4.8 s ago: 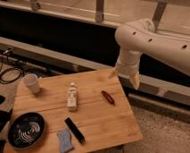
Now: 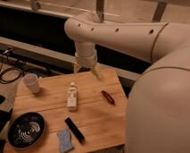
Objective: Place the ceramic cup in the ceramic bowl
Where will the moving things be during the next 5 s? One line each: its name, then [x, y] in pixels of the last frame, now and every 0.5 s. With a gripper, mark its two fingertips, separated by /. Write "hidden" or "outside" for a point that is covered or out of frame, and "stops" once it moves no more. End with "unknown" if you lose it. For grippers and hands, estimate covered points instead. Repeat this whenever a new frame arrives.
robot's right gripper: [79, 75]/[102, 81] [69, 74]/[92, 79] [60, 73]/[82, 77] [56, 71]/[79, 74] [55, 70]/[78, 73] [52, 66]/[74, 71] [51, 62]/[71, 72] [42, 63]/[63, 71] [31, 63]/[53, 71] [23, 65]/[45, 73] [17, 66]/[40, 75]

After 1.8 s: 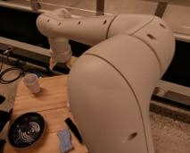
robot's right gripper: [55, 71]/[78, 74] [51, 68]/[74, 71] [56, 62]/[75, 73] [45, 63]/[66, 71] [36, 63]/[57, 71] [27, 63]/[49, 71] [20, 66]/[43, 75] [14, 67]/[37, 75] [15, 69]/[38, 77] [26, 75]/[46, 84] [27, 72]/[47, 81]

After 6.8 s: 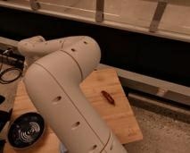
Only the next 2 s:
robot's right gripper: [27, 77]/[44, 81] [26, 77]/[44, 81] [29, 75]/[49, 82] [30, 76]/[49, 83] [30, 79]/[48, 86]

